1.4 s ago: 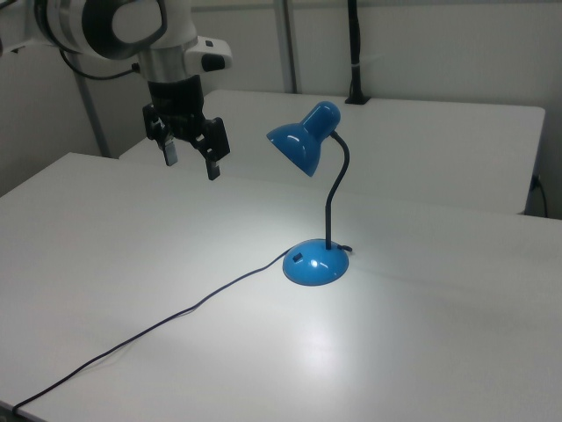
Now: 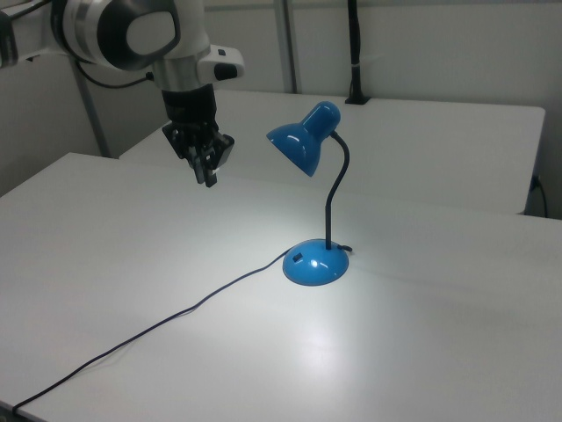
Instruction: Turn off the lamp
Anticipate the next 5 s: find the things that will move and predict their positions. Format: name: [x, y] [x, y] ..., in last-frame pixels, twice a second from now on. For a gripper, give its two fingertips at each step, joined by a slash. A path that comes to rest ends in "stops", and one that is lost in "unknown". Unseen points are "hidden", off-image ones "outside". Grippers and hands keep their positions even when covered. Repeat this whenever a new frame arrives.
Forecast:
gripper: [213, 184]/[205, 181] [226, 191]/[226, 191] [247, 210]/[247, 210] [262, 233]/[262, 233] [271, 242]/[270, 242] [276, 256]/[275, 256] [282, 255]/[282, 254] [291, 256]/[291, 256] [294, 256]/[294, 256] [295, 260]/[294, 260] [293, 261]/[293, 260]

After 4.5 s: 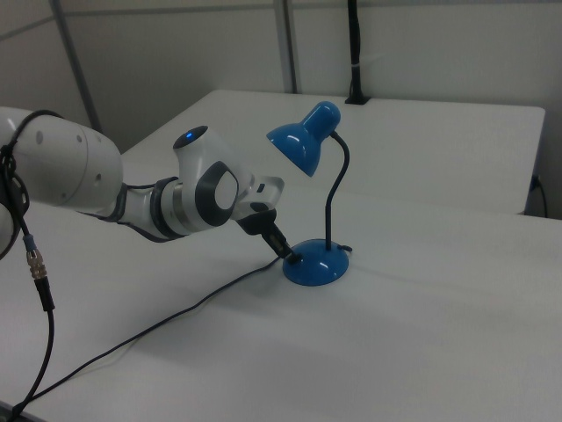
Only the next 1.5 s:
gripper: [295, 260]/[294, 260] [293, 261]/[293, 261] [258, 241]/[258, 240] [205, 217]/[202, 216]

